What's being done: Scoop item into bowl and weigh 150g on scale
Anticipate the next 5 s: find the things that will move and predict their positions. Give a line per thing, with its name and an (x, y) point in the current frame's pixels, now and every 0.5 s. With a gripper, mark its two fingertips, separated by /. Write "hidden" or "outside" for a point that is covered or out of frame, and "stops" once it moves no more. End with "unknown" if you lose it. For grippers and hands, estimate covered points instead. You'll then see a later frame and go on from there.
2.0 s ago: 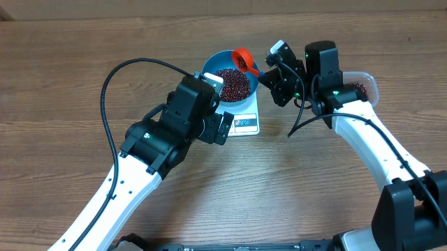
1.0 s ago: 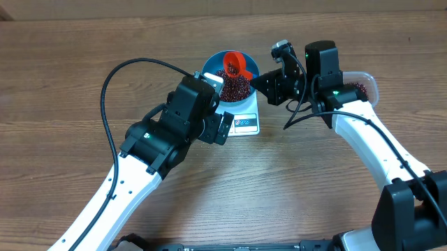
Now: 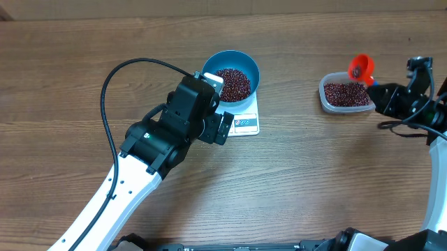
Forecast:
red scoop with blue handle tip: (364, 71) (362, 78) (359, 84) (356, 84) (350, 91) (346, 99) (347, 99) stops
robot's right gripper: (371, 93)/(371, 93) (363, 98)/(363, 98) (365, 102)/(365, 102) (355, 97)/(355, 97) (348, 99)/(348, 99) (341, 102)/(343, 105) (335, 96)/(353, 123) (345, 112)/(367, 138) (347, 114)/(371, 138) (345, 120)/(378, 131) (341, 117)/(374, 124)

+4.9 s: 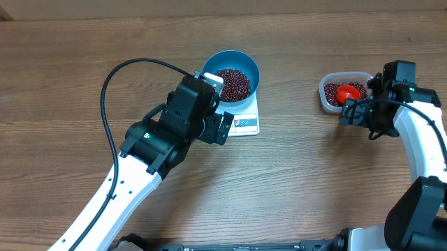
robot's right gripper: (342, 118)/(376, 126) (344, 103)/(377, 110) (346, 102)/(381, 107) (344, 101)/(379, 103) stops

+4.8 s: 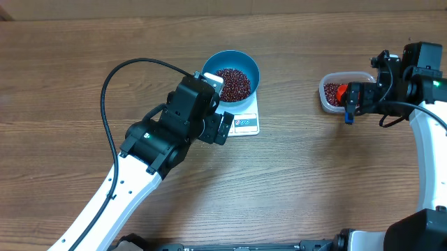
robot's left gripper: (189, 103)/(225, 117) (189, 103)/(225, 117) (181, 123)/(217, 138) (161, 145)/(198, 157) (143, 135)/(181, 141) (125, 137)/(163, 139) (119, 148)/(156, 145) (114, 148)/(152, 146) stops

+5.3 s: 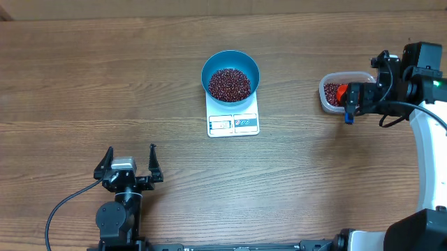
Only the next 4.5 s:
robot's right gripper: (343, 100)/(378, 101) (349, 77)/(385, 80) (345, 95)/(378, 101) (338, 121)/(368, 126) (330, 132)/(360, 136) (333, 136)/(364, 142) (326, 138)/(361, 140) stops

